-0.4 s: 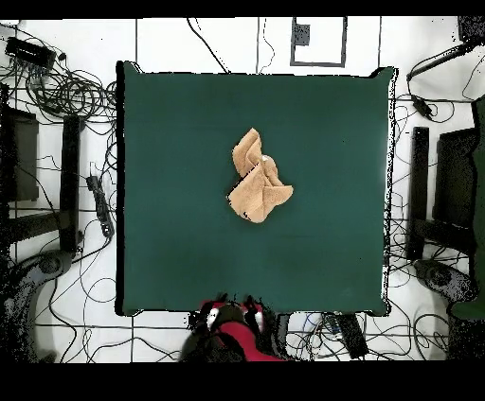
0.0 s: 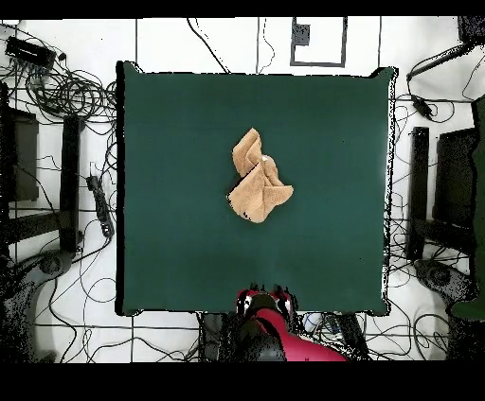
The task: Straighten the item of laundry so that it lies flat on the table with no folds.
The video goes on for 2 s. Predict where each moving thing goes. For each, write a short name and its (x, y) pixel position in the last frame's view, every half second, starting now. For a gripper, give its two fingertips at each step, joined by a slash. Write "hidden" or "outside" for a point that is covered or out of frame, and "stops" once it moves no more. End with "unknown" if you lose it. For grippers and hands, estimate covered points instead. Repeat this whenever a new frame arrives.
gripper: (257, 286)/(274, 288) (235, 296)/(251, 295) (219, 311)/(233, 309) (217, 304)/(231, 302) (223, 293)/(237, 291)

